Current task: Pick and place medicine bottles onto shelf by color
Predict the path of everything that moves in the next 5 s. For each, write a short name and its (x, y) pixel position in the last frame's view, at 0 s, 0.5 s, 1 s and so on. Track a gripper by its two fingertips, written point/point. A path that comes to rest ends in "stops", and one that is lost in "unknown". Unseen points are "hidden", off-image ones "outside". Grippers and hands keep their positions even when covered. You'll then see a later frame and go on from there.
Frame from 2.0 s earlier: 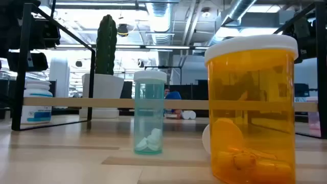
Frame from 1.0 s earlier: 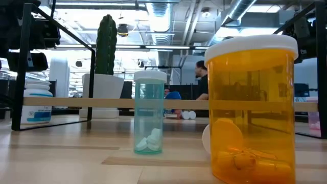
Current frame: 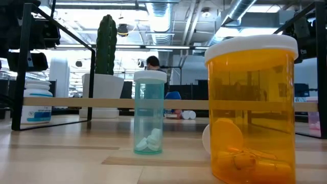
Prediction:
right gripper: (267, 65)/(276, 65) (267, 65)/(276, 65) (266, 65)/(276, 65) (262, 63)/(274, 63) (257, 62)/(272, 63) (256, 65)/(272, 68) (251, 74)/(269, 77) (243, 84)/(263, 87) (237, 92)/(256, 94) (233, 99)/(252, 100) (231, 103)/(250, 104)

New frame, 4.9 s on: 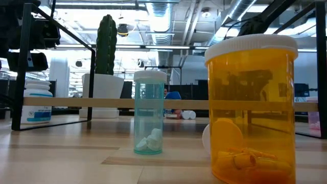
small yellow pill bottle: (239, 112) (239, 112) (239, 112) (239, 110) (237, 98) (231, 87) (230, 80) (234, 73) (240, 71) (240, 79) (237, 84)
right gripper: (231, 103)/(250, 104) (231, 106)/(248, 106) (232, 106)/(247, 106) (235, 102)/(244, 102) (233, 90)/(242, 90) (227, 78)/(236, 78) (226, 72)/(235, 72) (230, 64)/(239, 64) (235, 61)/(244, 61) (235, 68)/(245, 68) (232, 74)/(242, 74)

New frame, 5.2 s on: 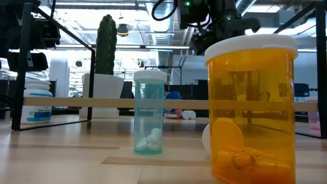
right gripper: (230, 75)/(240, 75) (228, 76)/(238, 76) (225, 76)/(239, 76) (221, 70)/(238, 70) (219, 73)/(236, 73) (222, 87)/(239, 87) (227, 98)/(243, 98) (230, 104)/(246, 104) (232, 106)/(246, 106) (233, 105)/(244, 105) (232, 99)/(241, 99)

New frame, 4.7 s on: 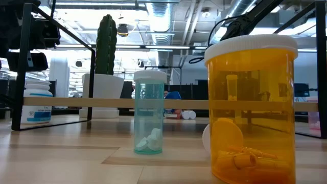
small yellow pill bottle: (238, 113) (236, 104) (226, 84) (229, 58) (240, 37) (249, 45) (251, 66) (250, 75) (250, 82) (251, 86) (249, 86)
right gripper: (234, 105)/(243, 105) (231, 96)/(241, 96) (222, 75)/(231, 75) (224, 49)/(234, 48) (235, 30)/(247, 27) (244, 37)/(256, 34) (247, 56)/(259, 54) (245, 65)/(258, 62) (246, 71)/(258, 69) (246, 74)/(259, 73) (242, 73)/(258, 72)

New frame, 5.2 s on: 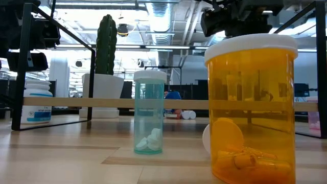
right gripper: (239, 73)/(258, 72) (234, 54)/(251, 52) (228, 59)/(245, 59) (231, 64)/(248, 64) (251, 61)/(270, 62) (291, 58)/(313, 58) (288, 73)/(308, 74) (291, 85)/(311, 86) (287, 91)/(305, 93) (288, 97)/(305, 99) (291, 97)/(308, 98)

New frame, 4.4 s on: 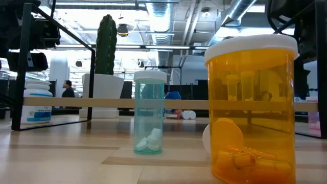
pink pill bottle: (314, 113) (310, 111) (307, 109) (303, 107) (276, 78) (237, 45) (212, 36) (207, 53) (203, 72) (196, 85) (187, 86)
right gripper: (288, 98)/(305, 99) (291, 97)/(307, 98) (293, 96)/(310, 96) (296, 96)/(312, 95) (271, 66)/(284, 66) (232, 36)/(244, 36) (210, 31)/(221, 28) (205, 47)/(215, 43) (200, 66)/(209, 61) (193, 80)/(201, 75) (184, 81)/(195, 76)

